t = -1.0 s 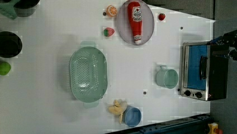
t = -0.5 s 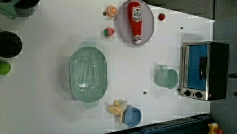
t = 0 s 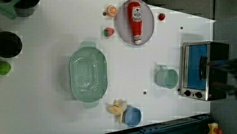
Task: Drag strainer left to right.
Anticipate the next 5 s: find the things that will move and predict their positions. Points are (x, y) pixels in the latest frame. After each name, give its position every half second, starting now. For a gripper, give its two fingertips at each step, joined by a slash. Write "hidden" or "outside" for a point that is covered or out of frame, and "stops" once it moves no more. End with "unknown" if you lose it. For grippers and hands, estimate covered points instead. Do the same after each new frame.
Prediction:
green plastic strainer: (88, 74) (88, 74) (88, 74) (88, 74) (93, 75) (94, 77) (102, 74) (115, 69) (126, 68) (138, 69) (147, 69)
black robot gripper: (205, 65)/(212, 85) (142, 71)/(151, 91) (106, 74)/(114, 94) (96, 69)/(101, 88) (94, 69)/(98, 86) (96, 70)/(99, 86) (103, 66)/(105, 83) (118, 61)/(119, 78) (130, 60)/(131, 76) (141, 61)/(142, 77) (149, 61)/(151, 76)

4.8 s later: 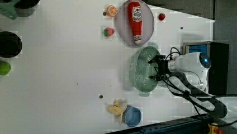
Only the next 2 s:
black robot gripper: (148, 62)/(149, 77) (150, 59)/(154, 74) (154, 56)/(161, 71) (191, 40)/(201, 54) (223, 41)/(232, 57)

